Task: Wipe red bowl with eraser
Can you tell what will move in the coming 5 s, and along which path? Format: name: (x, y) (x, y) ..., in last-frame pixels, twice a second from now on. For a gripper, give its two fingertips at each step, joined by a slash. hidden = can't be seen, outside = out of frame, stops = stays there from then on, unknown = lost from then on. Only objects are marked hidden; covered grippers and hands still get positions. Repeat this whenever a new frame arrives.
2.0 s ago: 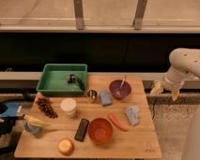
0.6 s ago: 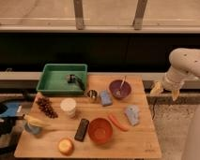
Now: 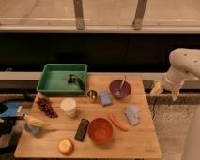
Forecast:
robot's right gripper: (153, 95)/(175, 99) (152, 94)/(174, 97) (135, 88)/(154, 89) (112, 91)/(130, 90) (106, 94)/(124, 92) (100, 97)/(117, 94) (84, 109)/(101, 103) (79, 119)/(95, 111) (79, 119)/(95, 111) (77, 122)/(93, 116) (74, 126)/(90, 120)

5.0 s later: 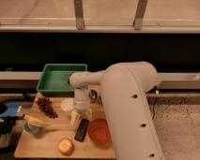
black eraser: (82, 130) (82, 130) (82, 131) (81, 132) (83, 130) (84, 123) (85, 115) (89, 108) (97, 109) (101, 114) (103, 122)
robot's right gripper: (74, 126)/(90, 120) (75, 128)/(92, 121) (78, 129)/(90, 124) (84, 127)/(85, 126) (87, 121)/(88, 121) (88, 116)/(90, 115) (89, 108)/(90, 107) (94, 102)/(95, 101) (104, 101)/(105, 101) (108, 108)/(109, 107) (108, 115)/(110, 115)

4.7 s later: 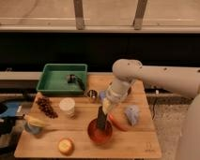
black eraser: (102, 118) (103, 125) (105, 129) (103, 124) (96, 124) (99, 130) (103, 125) (100, 124) (97, 126) (101, 128) (104, 125)
robot's right gripper: (109, 111)/(110, 111) (108, 118)/(110, 118) (112, 123)/(113, 123) (110, 117)/(111, 117) (103, 116)/(104, 115) (104, 123)/(106, 123) (111, 119)/(112, 119) (105, 113)/(106, 113) (100, 118)/(101, 117) (106, 122)/(107, 122) (111, 115)/(112, 115)

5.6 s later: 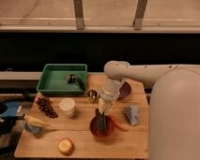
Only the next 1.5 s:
black eraser: (101, 121) (97, 126) (102, 125) (102, 126)
robot's right gripper: (105, 111)/(106, 111) (98, 116)/(100, 116) (108, 121)/(109, 120) (111, 116)/(112, 116)

